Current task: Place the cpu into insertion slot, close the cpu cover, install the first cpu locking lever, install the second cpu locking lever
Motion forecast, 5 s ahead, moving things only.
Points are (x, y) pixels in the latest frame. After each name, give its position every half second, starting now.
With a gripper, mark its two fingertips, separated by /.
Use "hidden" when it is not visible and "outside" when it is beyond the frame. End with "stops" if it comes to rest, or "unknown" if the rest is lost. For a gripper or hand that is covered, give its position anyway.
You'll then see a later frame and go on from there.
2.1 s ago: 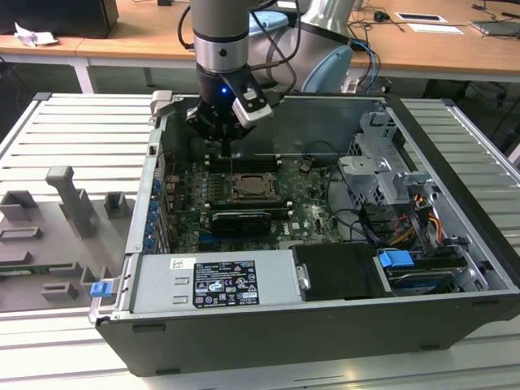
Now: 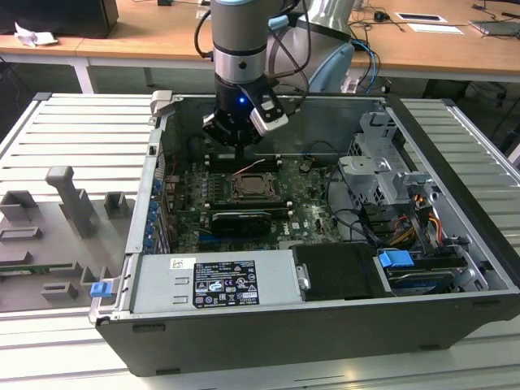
gripper: (239, 162)/(239, 162) (244, 165)/(244, 165) (252, 167)/(251, 167) (254, 167)/(254, 167) (256, 168)/(256, 168) (257, 169)/(257, 169) (258, 170)/(258, 170) (258, 172)/(258, 172) stops

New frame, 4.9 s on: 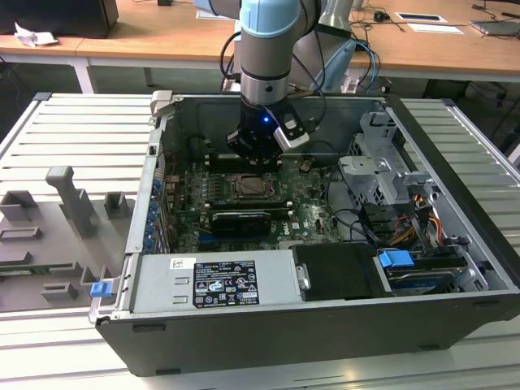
gripper: (258, 175)/(258, 175) (258, 175)/(258, 175) (259, 171)/(258, 171) (259, 170)/(259, 170) (259, 172)/(259, 172) (259, 172)/(259, 172) (259, 173)/(259, 173) (260, 174)/(259, 174) (260, 175)/(259, 175) (260, 176)/(260, 176) (261, 164)/(261, 165)

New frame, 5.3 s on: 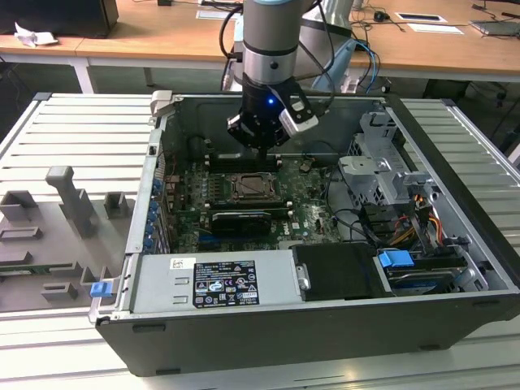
gripper: (261, 164)/(261, 164) (262, 171)/(262, 171) (263, 177)/(263, 177) (264, 186)/(264, 186) (264, 191)/(263, 191) (256, 194)/(256, 194) (245, 197)/(245, 197) (242, 202)/(242, 202) (240, 203)/(239, 203) (234, 204)/(234, 204) (232, 206)/(232, 206)

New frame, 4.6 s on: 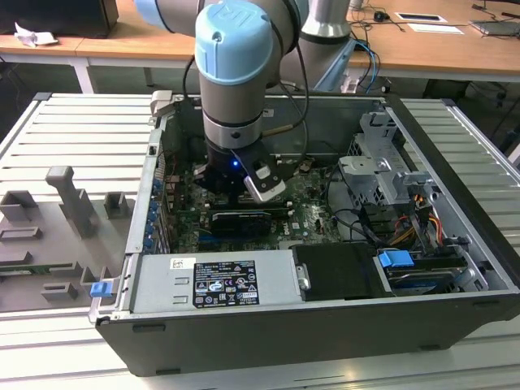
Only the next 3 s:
gripper: (234, 205)/(233, 205) (232, 206)/(231, 206) (232, 205)/(231, 205) (231, 203)/(231, 203) (231, 199)/(230, 199) (231, 193)/(230, 193) (231, 191)/(230, 191)

